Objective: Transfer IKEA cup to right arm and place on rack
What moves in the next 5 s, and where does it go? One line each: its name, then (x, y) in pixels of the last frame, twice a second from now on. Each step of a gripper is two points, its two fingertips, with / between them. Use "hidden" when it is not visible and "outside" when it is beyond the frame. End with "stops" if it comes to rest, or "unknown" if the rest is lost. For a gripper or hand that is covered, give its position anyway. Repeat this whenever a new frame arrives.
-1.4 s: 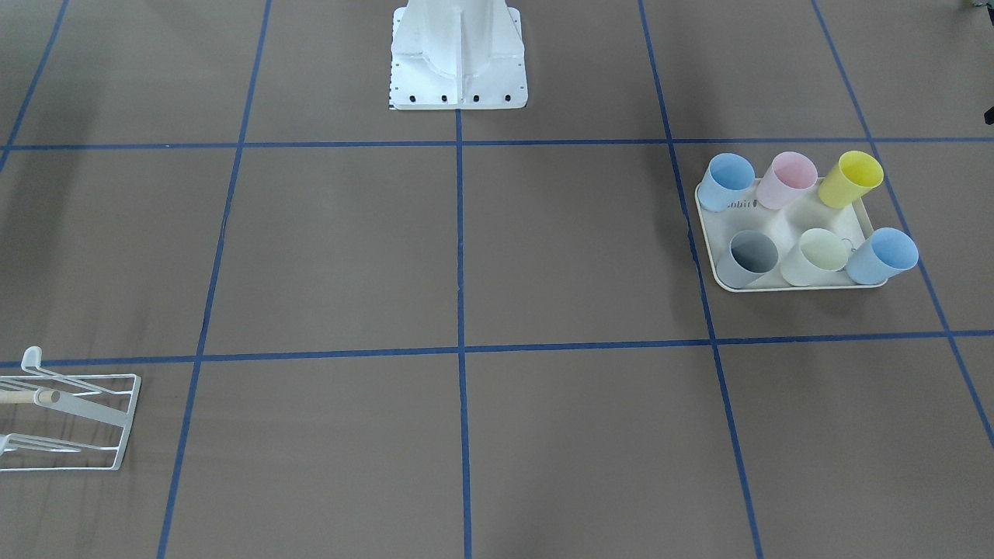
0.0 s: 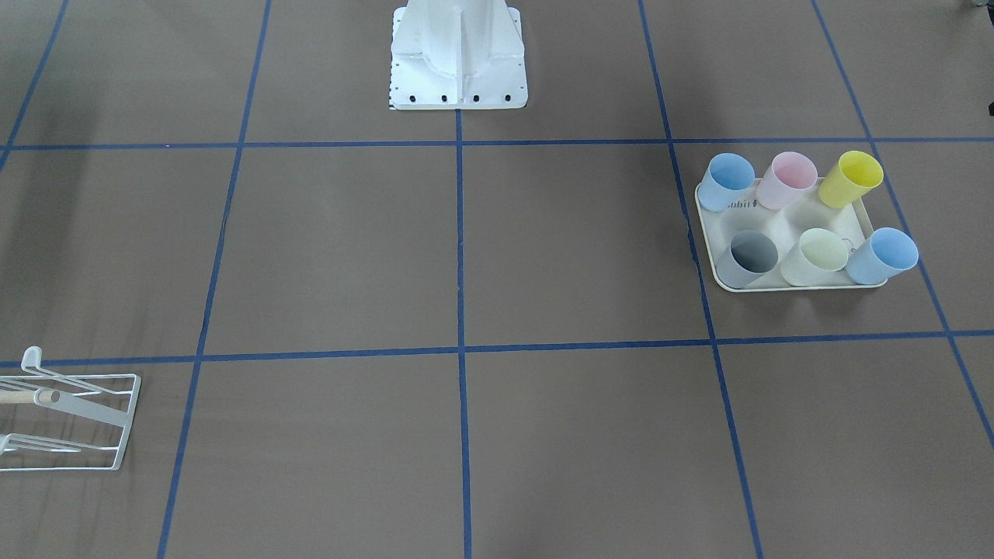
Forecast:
robot's left gripper: outside/(992, 113) outside outside outside outside outside/(984, 225) outside/(939, 235) (955, 254)/(902, 235) (931, 257)/(894, 244) (911, 254)/(906, 252) (909, 254)/(907, 253)
robot's right gripper: outside outside outside outside (22, 182)/outside (119, 196)/(55, 218) (132, 195)/(69, 217) (131, 194)/(68, 217) (131, 192)/(68, 215) (131, 191)/(68, 214) (142, 192)/(79, 218)

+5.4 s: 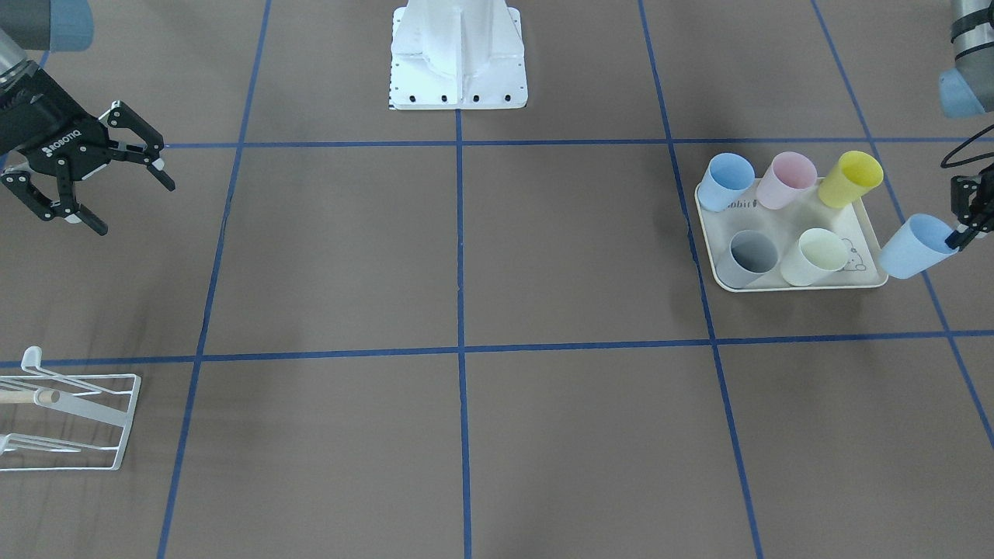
light blue cup: (916, 247) (911, 199) (895, 152) (707, 116) (574, 96) (527, 99) (513, 108) (500, 116) (489, 122) stops
robot's left gripper: (950, 248)/(949, 247) (977, 207)/(976, 206) (900, 136)/(899, 135) (722, 112)/(721, 111) (601, 108)/(600, 107) (559, 110)/(558, 110) (533, 117)/(532, 117) (528, 127)/(527, 127) stops
robot's right gripper: (172, 190)/(109, 229) (203, 196)/(148, 248) (234, 194)/(191, 249) (334, 168)/(304, 223) (446, 146)/(423, 199) (479, 127)/(459, 178) (485, 121)/(466, 173) (487, 118)/(468, 169) (487, 115)/(469, 166) (489, 119)/(472, 164) (493, 118)/(481, 154)

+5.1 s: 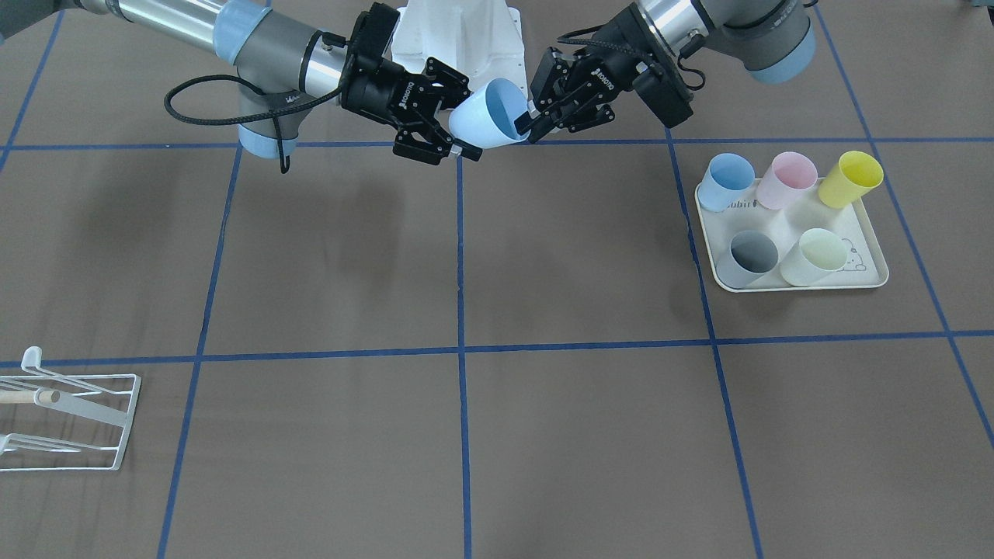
light blue cup: (488, 115) (438, 176) (389, 237) (351, 284) hidden hidden hidden hidden hidden hidden hidden
robot's left gripper: (528, 137)/(519, 130) (573, 157)/(534, 125) (721, 193)/(676, 163) (884, 198)/(826, 171) (920, 185)/(861, 158) stops
robot's right gripper: (493, 118)/(481, 154) (485, 128)/(472, 164) (442, 204)/(422, 238) (316, 292)/(285, 322) (106, 353)/(66, 384) outside outside outside outside outside outside

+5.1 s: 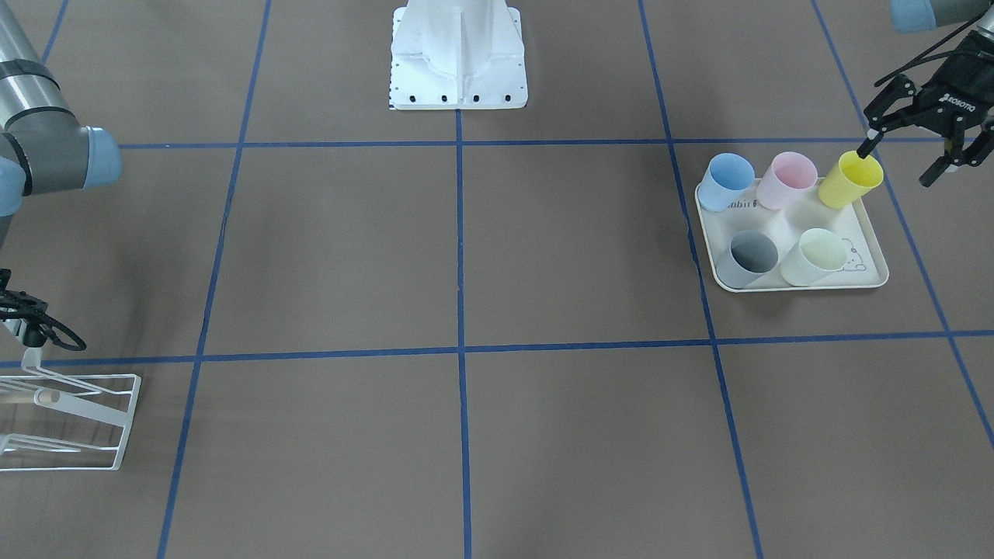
cream white cup: (814, 256) (814, 256) (814, 256) (814, 256) (814, 256) (814, 256) (814, 256) (814, 256) (814, 256) (815, 253) (807, 213)
robot's left gripper: (920, 183)/(862, 157) (920, 183)/(862, 157) (920, 183)/(862, 157) (923, 184)/(864, 159) (936, 200)/(875, 179) (924, 236)/(868, 221) (880, 258)/(829, 248) (861, 265)/(828, 259) (848, 264)/(840, 263) (852, 259)/(851, 259) (876, 235)/(876, 235)
robot's right gripper: outside outside outside (14, 363)/outside (154, 283)/(77, 321) (239, 237)/(174, 275) (249, 232)/(186, 270) (250, 231)/(187, 270) (252, 231)/(189, 269) (259, 229)/(198, 268) (306, 208)/(253, 251)

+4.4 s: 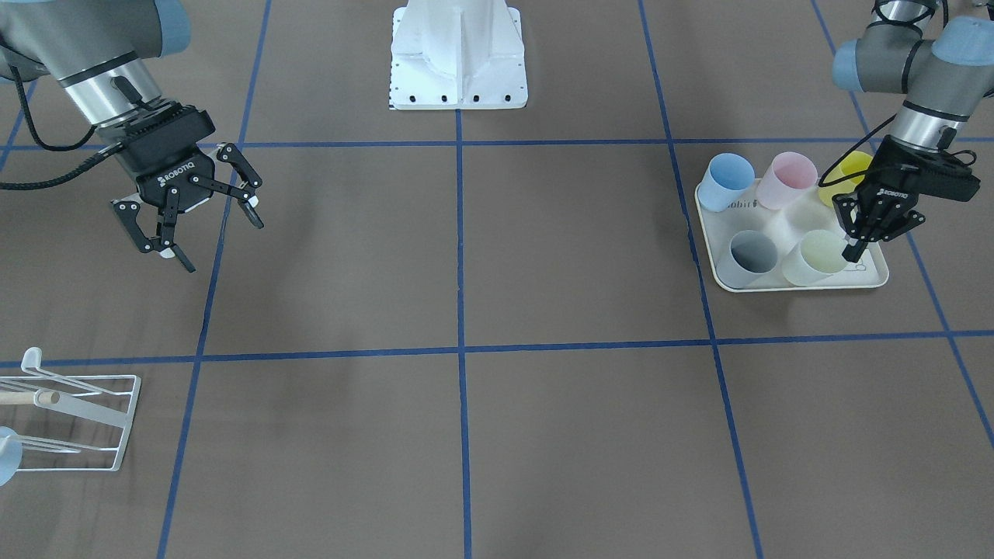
cream white cup: (815, 258) (808, 217) (797, 177) (715, 144) (631, 113) (537, 95) (522, 100) (508, 106) (504, 113) (500, 120) (495, 128)
robot's left gripper: (849, 260)/(849, 260) (875, 240)/(874, 240) (847, 182)/(847, 181) (764, 141)/(764, 140) (659, 129)/(659, 128) (581, 114)/(580, 114) (559, 115)/(558, 115) (548, 125)/(547, 124) (544, 132)/(543, 131) (541, 130)/(541, 130) (544, 132)/(532, 122)
robot's right gripper: (257, 229)/(195, 268) (297, 212)/(243, 254) (403, 169)/(366, 217) (460, 135)/(435, 183) (487, 108)/(470, 156) (490, 113)/(471, 160) (492, 111)/(473, 158) (495, 106)/(477, 153) (498, 104)/(480, 152) (500, 107)/(484, 151) (502, 113)/(489, 148)

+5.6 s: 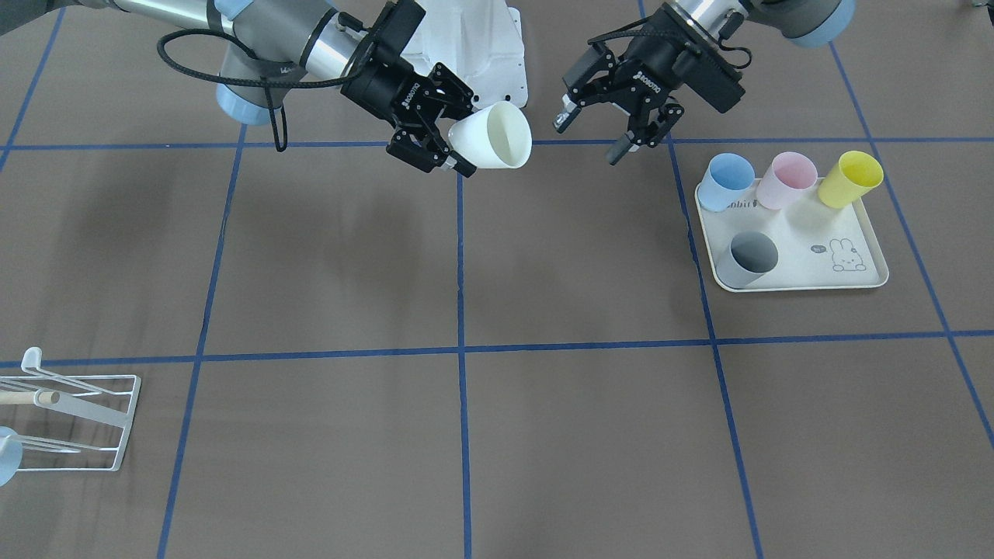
cream white cup: (489, 137) (359, 212) (230, 287) (91, 350) (1, 389) (0, 410) (1, 426) (6, 436) (23, 450) (35, 458) (35, 454)
robot's left gripper: (608, 160)/(560, 130) (779, 180)/(714, 161) (974, 172)/(891, 160) (981, 154)/(901, 137) (965, 152)/(890, 133) (960, 161)/(887, 141) stops
robot's right gripper: (489, 137)/(473, 171) (420, 198)/(397, 227) (258, 281)/(235, 310) (20, 345)/(11, 381) outside outside outside outside outside outside outside

